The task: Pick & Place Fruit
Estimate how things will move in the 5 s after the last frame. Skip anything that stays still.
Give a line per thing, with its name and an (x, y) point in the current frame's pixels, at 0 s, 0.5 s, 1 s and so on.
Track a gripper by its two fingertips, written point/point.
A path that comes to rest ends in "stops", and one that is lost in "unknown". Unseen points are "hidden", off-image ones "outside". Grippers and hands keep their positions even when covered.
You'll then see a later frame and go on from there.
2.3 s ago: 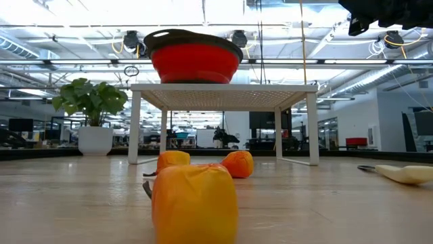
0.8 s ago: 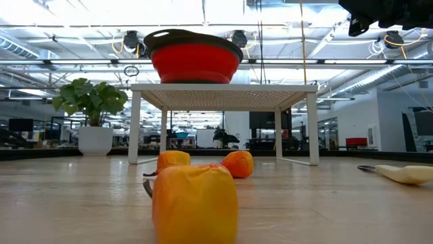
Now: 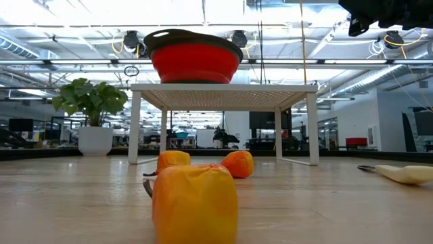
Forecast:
robot's left gripper: outside outside outside (205, 10)/(215, 5) (190, 34)/(198, 33) (192, 42)/(197, 39) (191, 46)/(195, 44) (182, 67)/(185, 65) (182, 68)/(185, 67) (179, 65)/(185, 61) (165, 12)/outside

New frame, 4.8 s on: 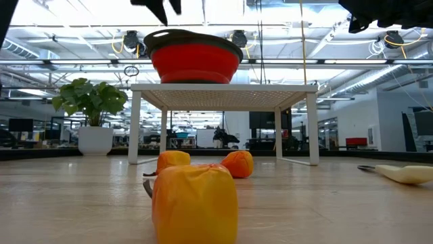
yellow toy fruit: (173, 164) (173, 164) (173, 164) (173, 164) (173, 164) (173, 164) (173, 164) (173, 164) (178, 151) (205, 85) (221, 46)
robot's left gripper: (168, 27)/(180, 17) outside outside outside (225, 23)/(274, 8) (171, 86)/(225, 82) (155, 146)/(205, 140) (148, 181)/(199, 173) (154, 182)/(191, 176) (165, 157)/(187, 154) outside
robot's right gripper: (340, 2)/(340, 2) (340, 2)/(340, 2) (340, 2)/(340, 2) (340, 7)/(340, 7) (346, 14)/(346, 14) (347, 20)/(347, 20) stops

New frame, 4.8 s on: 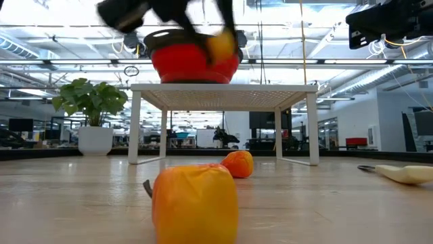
yellow toy fruit: (221, 46) hidden hidden hidden hidden hidden (258, 24) (211, 20) hidden hidden hidden
robot's left gripper: (221, 64)/(238, 54) outside outside outside outside outside (261, 29)/(269, 21) (214, 24)/(221, 18) (181, 48)/(188, 45) (181, 61)/(188, 59) (182, 70)/(189, 69)

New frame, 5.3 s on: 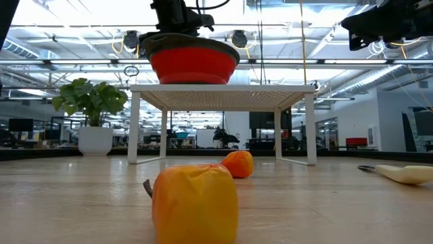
robot's left gripper: (181, 70)/(190, 69) (181, 39)/(196, 30) outside outside outside (326, 73)/(326, 73) (261, 118)/(262, 118) (255, 122)/(263, 121) (251, 135)/(273, 137) (244, 161)/(263, 171) (236, 170)/(254, 182)

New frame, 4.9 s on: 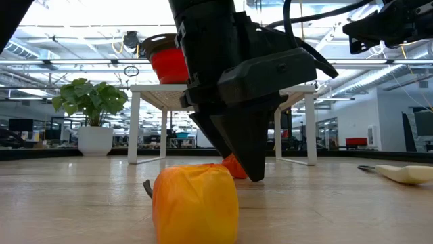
orange toy fruit: (237, 164) (238, 160) (235, 138) hidden hidden hidden hidden hidden hidden hidden (209, 4)
robot's left gripper: (236, 170)/(254, 182) (240, 172)/(252, 180) (252, 118)/(263, 115) outside outside outside outside outside outside outside (199, 24)/(207, 20)

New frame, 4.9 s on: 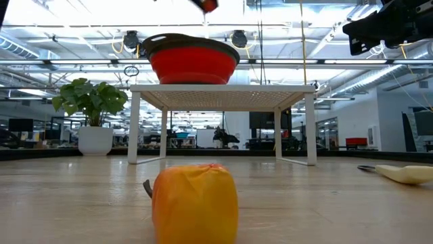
robot's left gripper: (211, 8)/(219, 3) (169, 46)/(176, 45) (172, 54)/(178, 53) (177, 69)/(183, 68) (176, 69)/(186, 68) (181, 57)/(196, 55) (205, 17)/(220, 2) outside outside outside outside
robot's right gripper: (344, 31)/(344, 31) (344, 31)/(344, 31) (344, 31)/(344, 31) (344, 31)/(344, 31) (344, 31)/(344, 31) (344, 24)/(342, 25) (344, 24)/(342, 26) (353, 17)/(351, 19) (375, 4)/(372, 7) outside (374, 5)/(372, 6)

